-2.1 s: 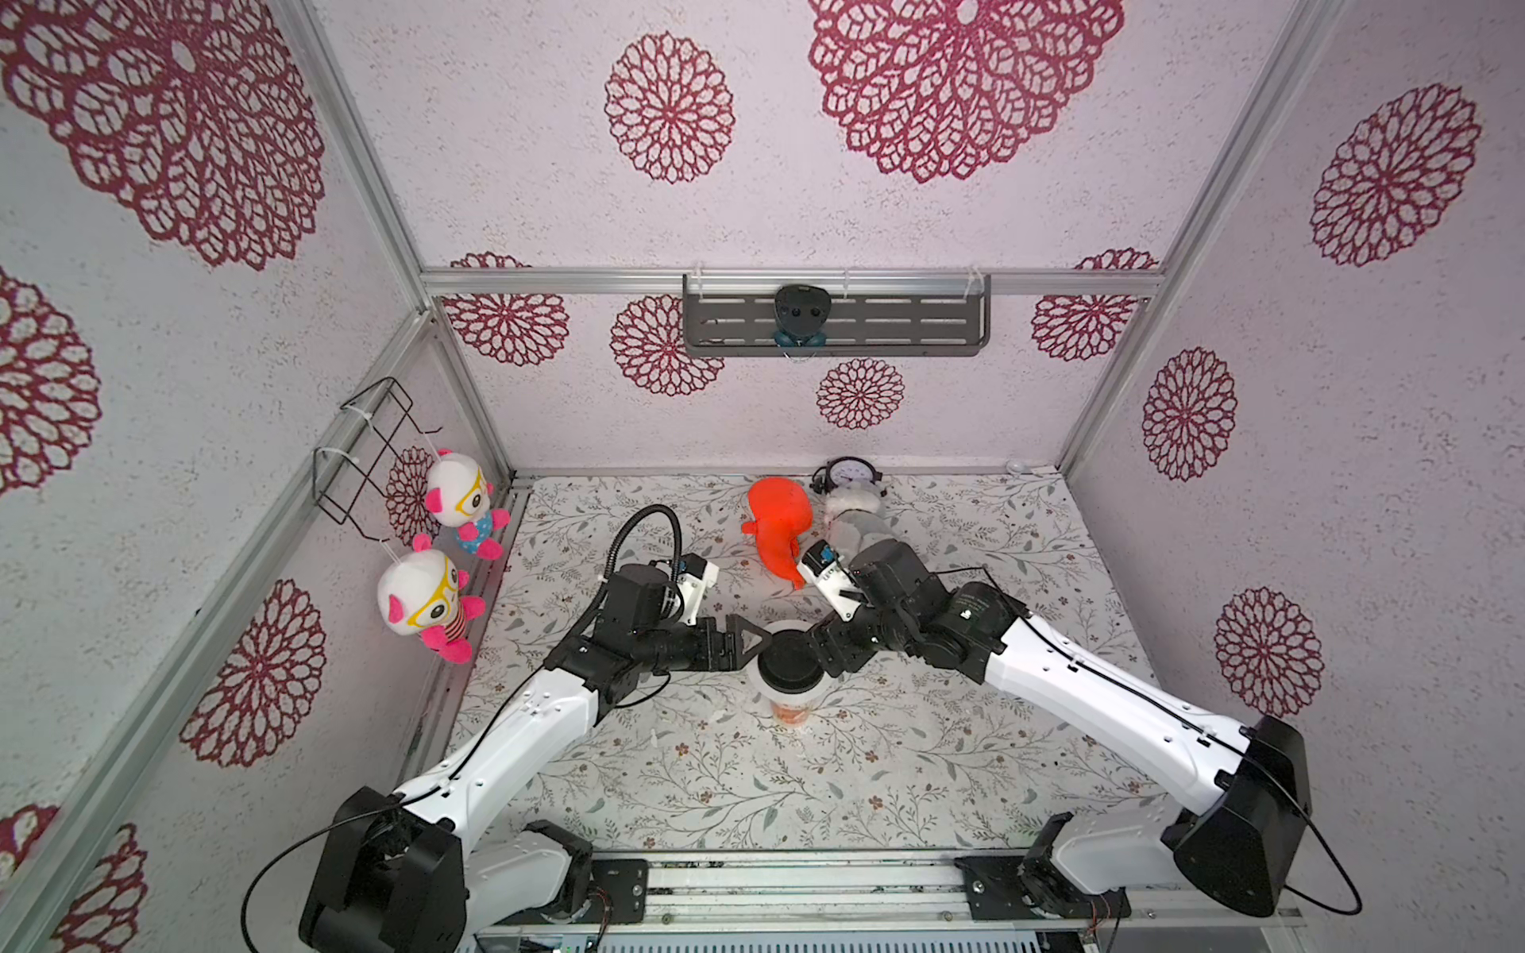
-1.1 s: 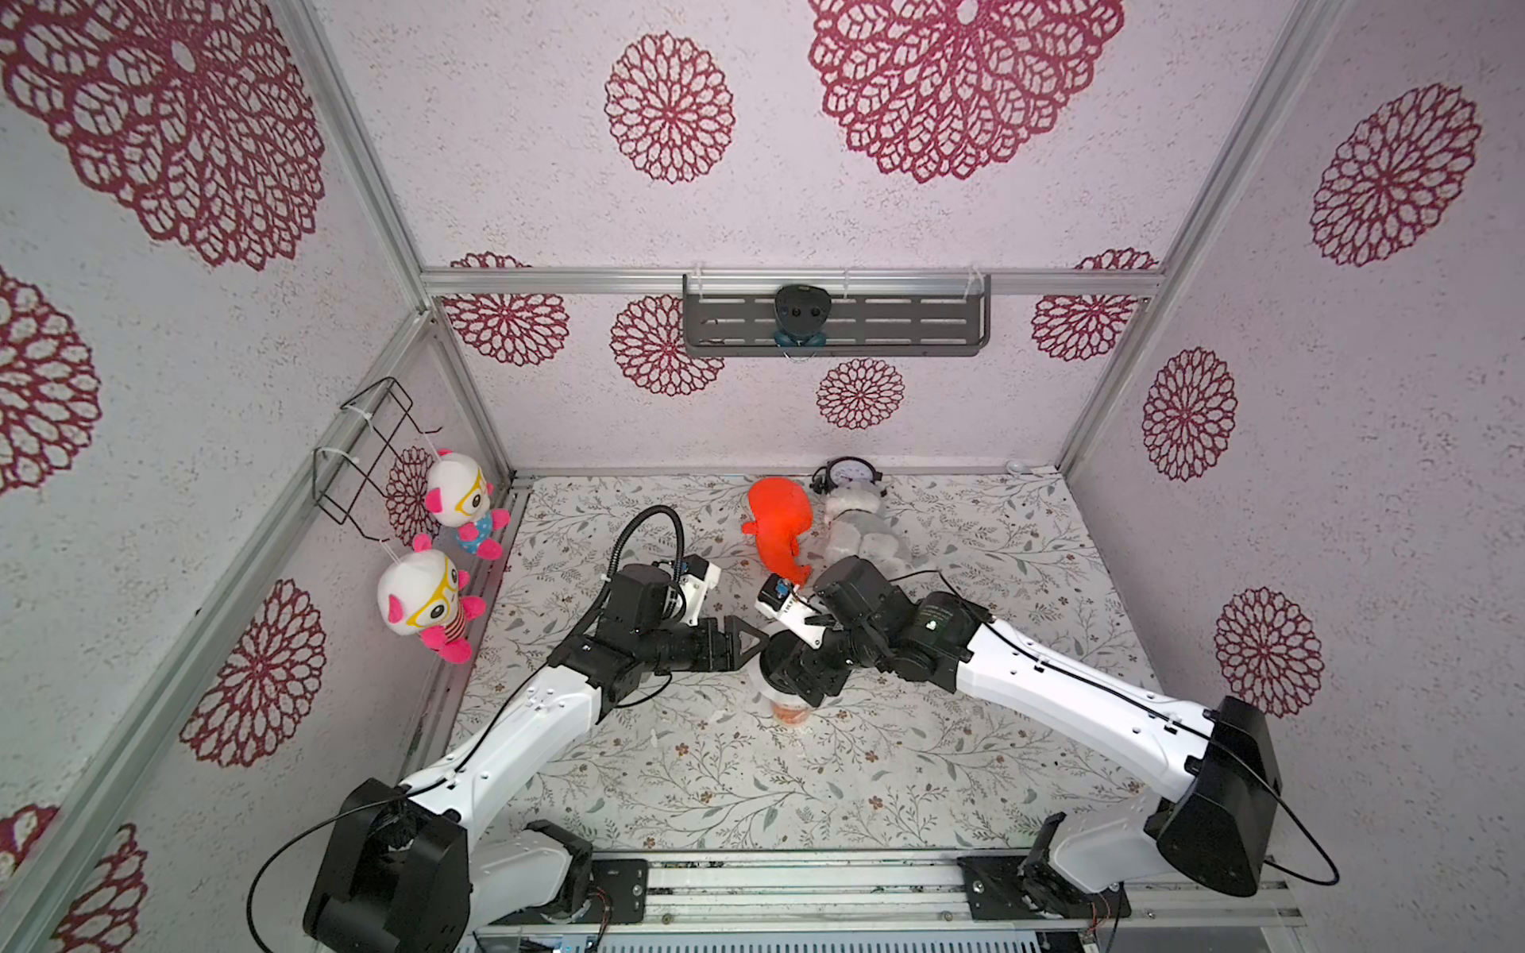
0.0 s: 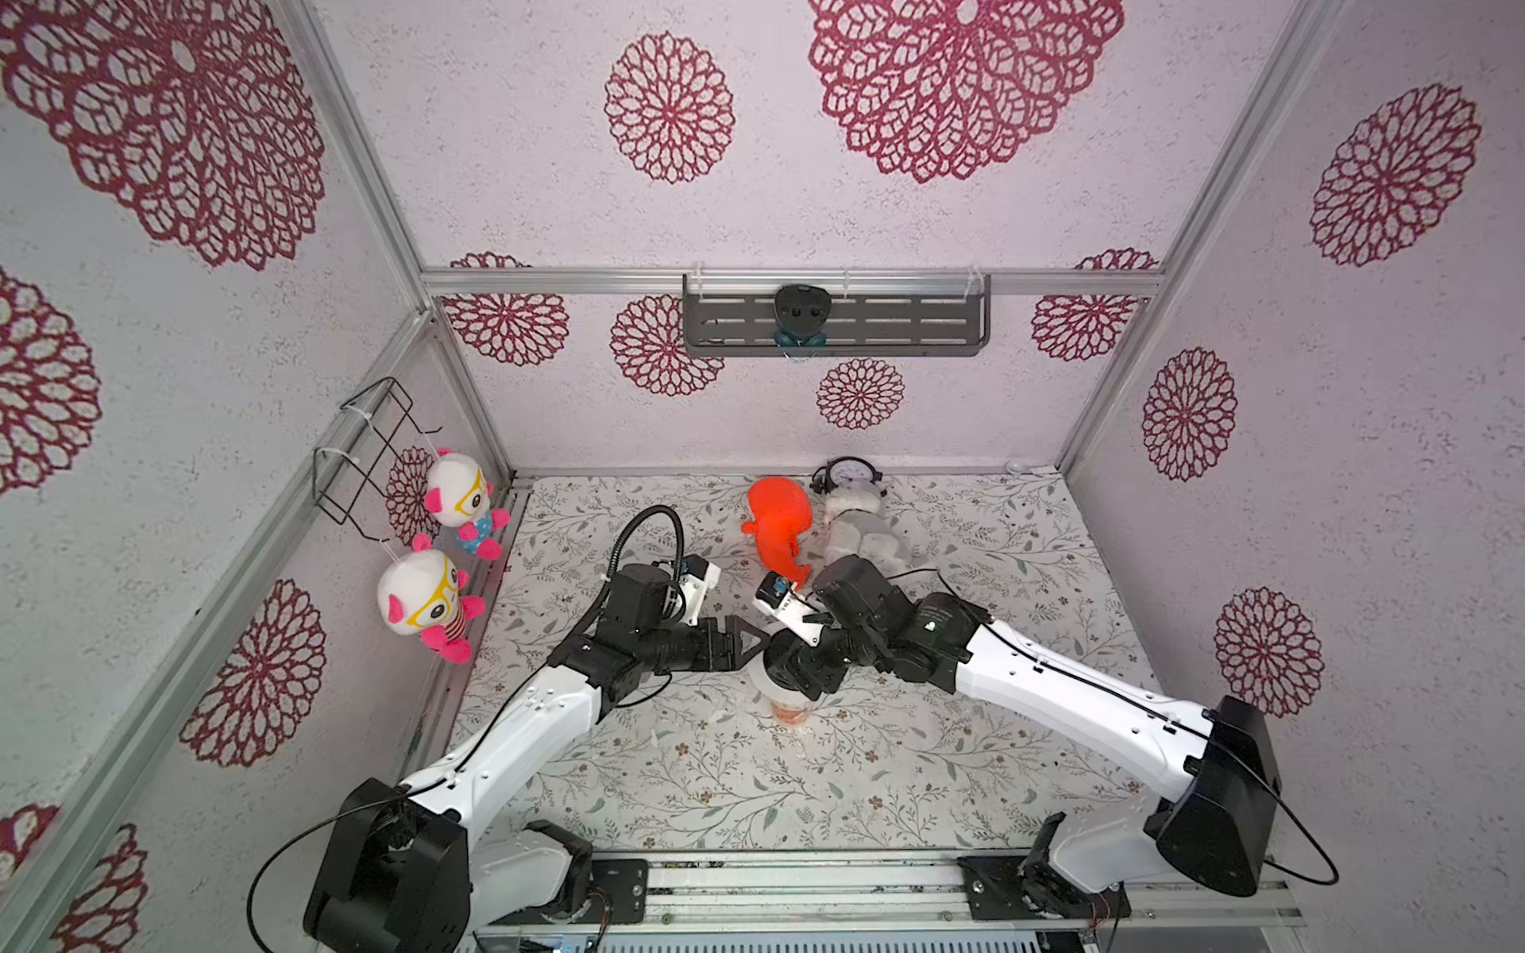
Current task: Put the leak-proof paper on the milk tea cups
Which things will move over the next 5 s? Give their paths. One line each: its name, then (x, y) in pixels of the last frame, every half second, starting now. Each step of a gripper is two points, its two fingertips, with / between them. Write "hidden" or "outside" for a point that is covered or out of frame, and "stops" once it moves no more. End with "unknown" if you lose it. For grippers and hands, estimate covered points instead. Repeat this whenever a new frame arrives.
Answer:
robot's left gripper: (733, 642)/(768, 640) (733, 626)/(775, 624) (736, 631)/(778, 630) (742, 631)/(783, 631) (745, 635)/(784, 634) (750, 647)/(787, 647) (760, 646)/(793, 644) stops
robot's right gripper: (772, 672)/(799, 627) (770, 672)/(795, 629) (770, 671)/(795, 629) (771, 670)/(795, 629) (774, 671)/(798, 630) (775, 669)/(800, 631) (774, 672)/(800, 634) (775, 671)/(803, 632) (780, 669)/(809, 631) (819, 652)/(843, 638) (827, 660)/(843, 654)

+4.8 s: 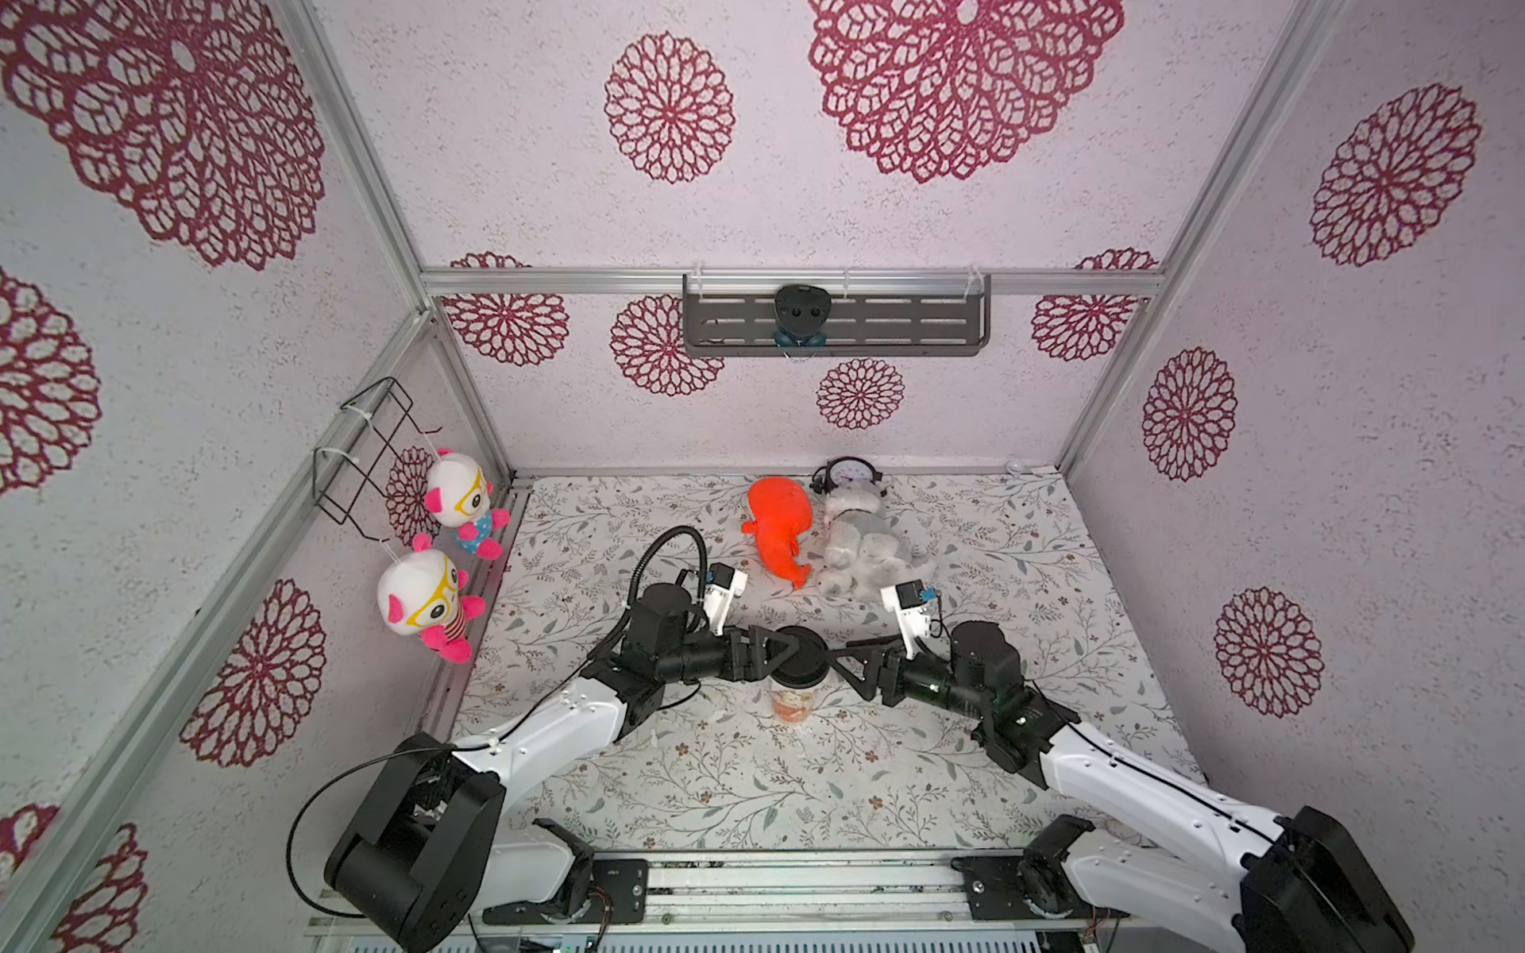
robot's right gripper: (827, 655)/(846, 647) (826, 661)/(841, 657) (825, 654)/(838, 655) (822, 656)/(830, 655) (820, 646)/(830, 645) (827, 644)/(854, 639) (816, 641)/(847, 632) (801, 646)/(826, 637) (804, 652)/(827, 644) (796, 633)/(828, 627) (791, 633)/(823, 629)

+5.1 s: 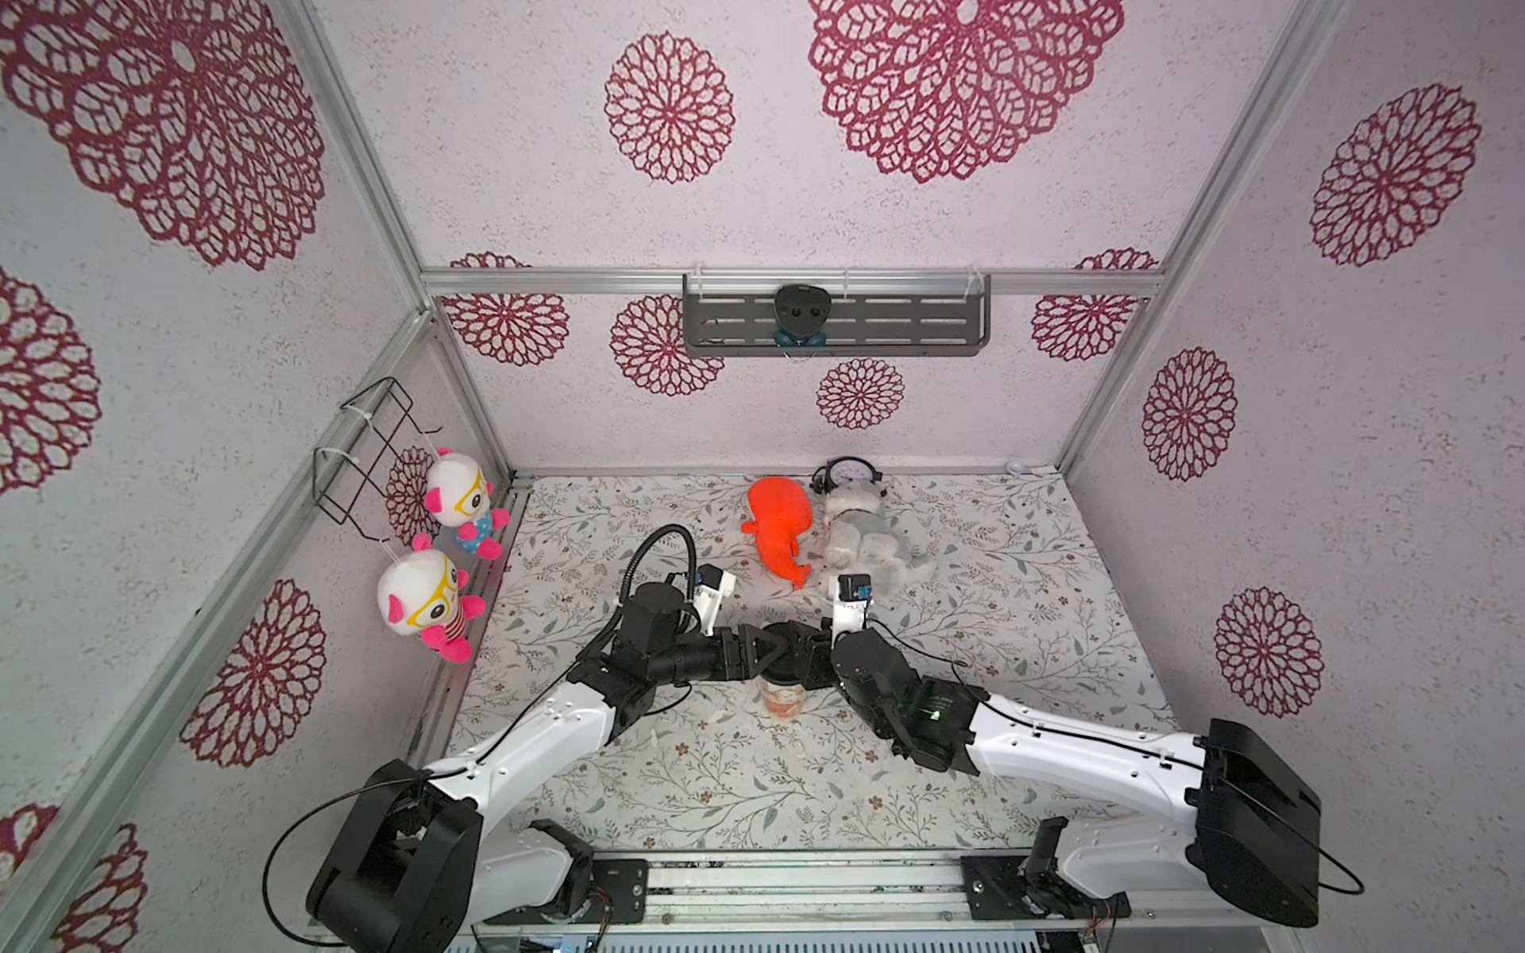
robot's left gripper: (756, 646)/(784, 645) (745, 646)/(770, 643) (738, 647)/(763, 642) (717, 656)/(745, 647) (719, 648)/(747, 640) (724, 647)/(752, 639) (730, 640)/(757, 633) (737, 642)/(758, 636) (753, 635)/(767, 630) stops

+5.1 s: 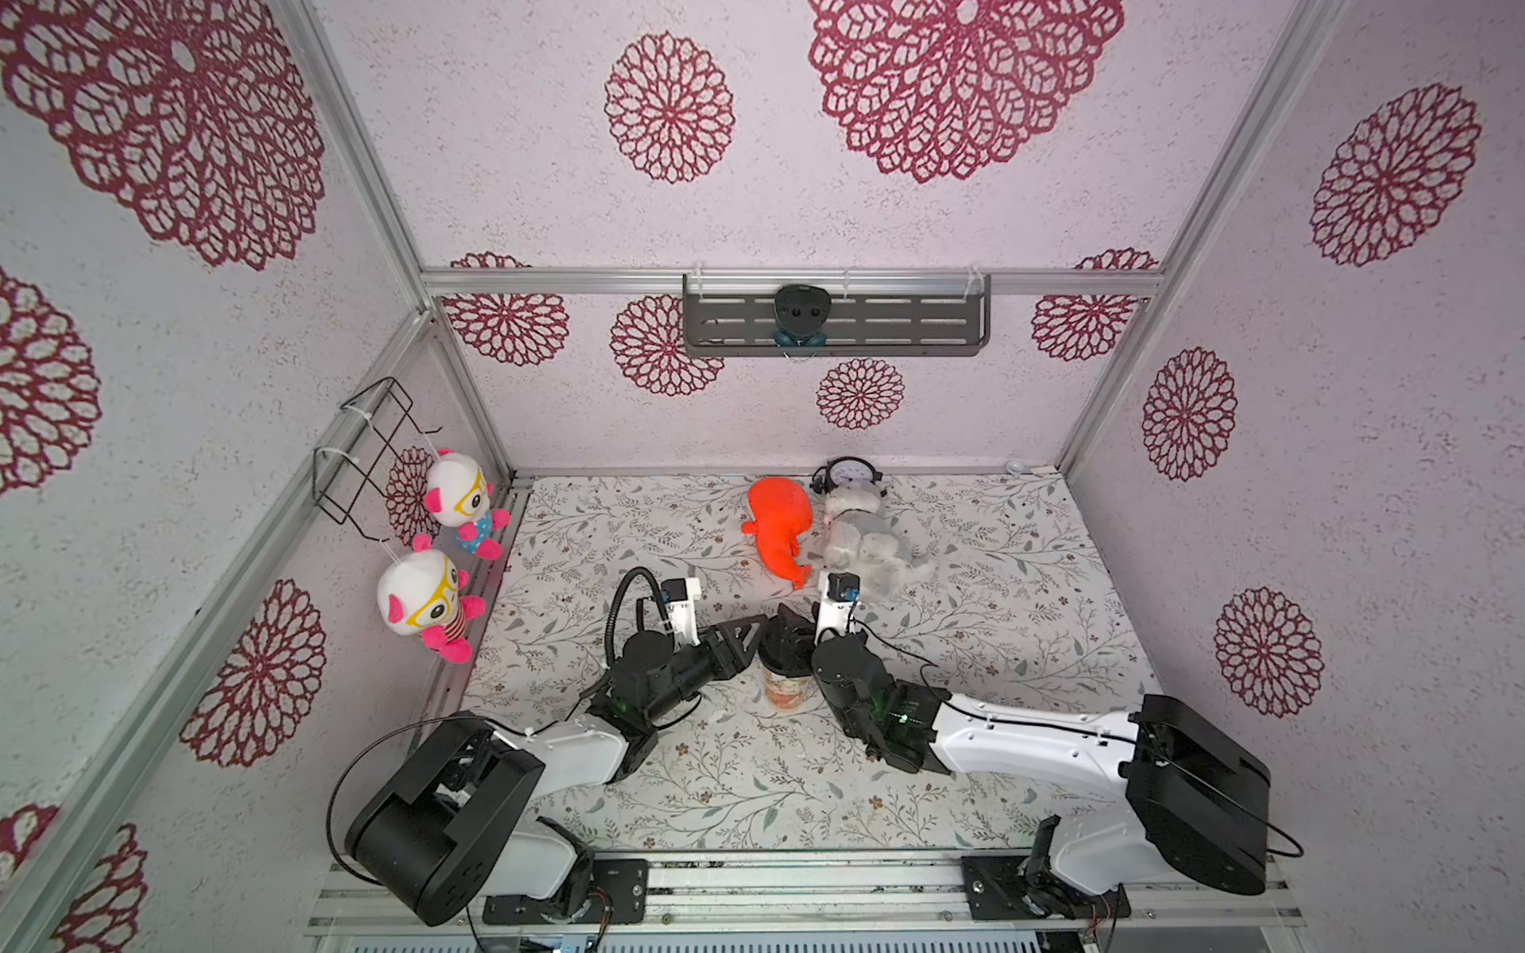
robot's left gripper: (750, 632)/(769, 628) (744, 628)/(772, 624) (726, 643)/(763, 641) (721, 641)/(759, 640) (720, 639)/(760, 639) (722, 638)/(762, 638) (725, 638)/(764, 639) (724, 638)/(764, 639) (649, 581)/(700, 572) (544, 580)/(607, 551) (481, 610)/(543, 579)
robot's right gripper: (783, 618)/(815, 616) (784, 617)/(819, 612) (782, 614)/(820, 603) (782, 614)/(822, 601) (783, 609)/(824, 593) (782, 604)/(822, 588) (779, 609)/(818, 592) (786, 603)/(826, 586) (873, 566)/(917, 560) (964, 597)/(1015, 604) (1027, 629)/(1091, 660)

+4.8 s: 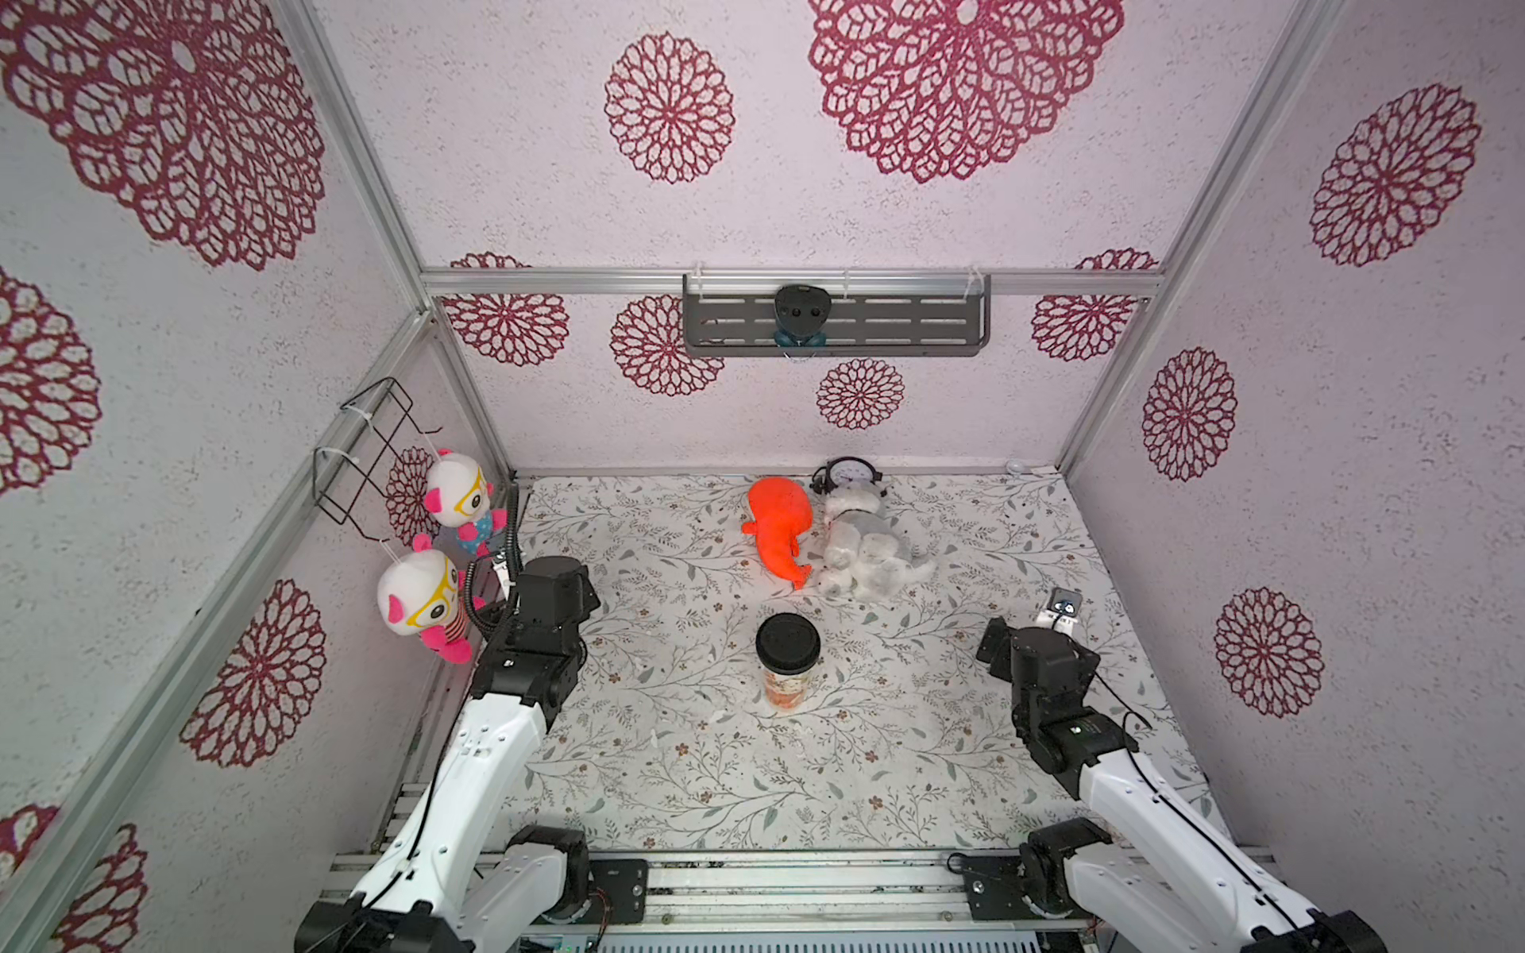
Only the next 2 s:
robot's left gripper: (495, 605)/(559, 571) (484, 638)/(542, 609) (522, 594)/(580, 578) stops
robot's right gripper: (1001, 621)/(1067, 643) (1040, 638)/(1102, 670) (1017, 601)/(1077, 622) (980, 602)/(1041, 610) (981, 600)/(1042, 608)

